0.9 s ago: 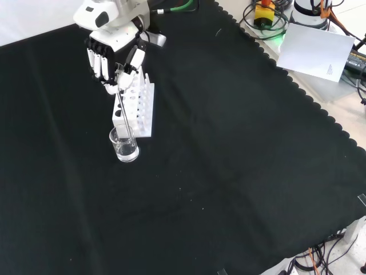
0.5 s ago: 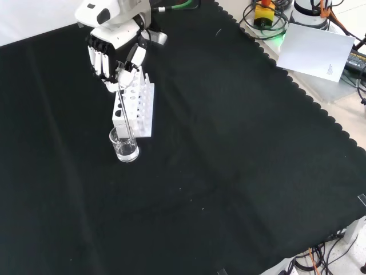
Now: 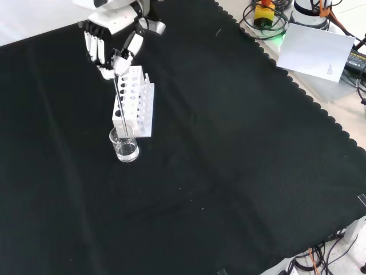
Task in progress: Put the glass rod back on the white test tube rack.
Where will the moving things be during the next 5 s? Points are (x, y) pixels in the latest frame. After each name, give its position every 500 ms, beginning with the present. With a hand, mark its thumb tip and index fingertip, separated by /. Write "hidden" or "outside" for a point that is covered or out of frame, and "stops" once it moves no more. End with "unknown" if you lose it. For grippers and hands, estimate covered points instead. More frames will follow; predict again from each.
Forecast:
glass rod: (120, 101) (112, 81) (103, 68) (98, 52) (99, 44) (104, 43) (111, 40) (113, 39) (122, 43) (125, 48) (122, 50)
white robot hand: (118, 72)/(111, 76) (112, 51)/(105, 53) (103, 37)/(95, 39) (97, 23)/(89, 24) (97, 14)/(90, 15) (103, 12)/(97, 13) (112, 10)/(105, 10) (115, 9)/(108, 9) (124, 15)/(116, 15) (127, 20)/(119, 21) (122, 21)/(115, 22)

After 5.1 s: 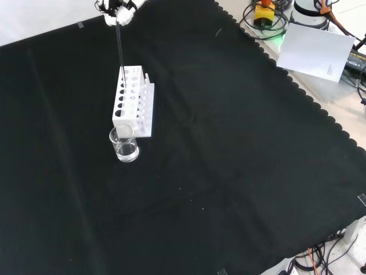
glass rod: (121, 50) (119, 51) (117, 51) (116, 55) (115, 56) (117, 61) (119, 68) (121, 73) (122, 77) stops
white robot hand: (121, 21)/(114, 22) (119, 22)/(111, 23) (117, 23)/(109, 24) (115, 27)/(107, 28) (113, 27)/(106, 28) (115, 34)/(108, 35) (117, 42)/(111, 44) (119, 48)/(112, 50) (120, 53)/(113, 55) (122, 55)/(113, 55) (123, 57)/(113, 56)

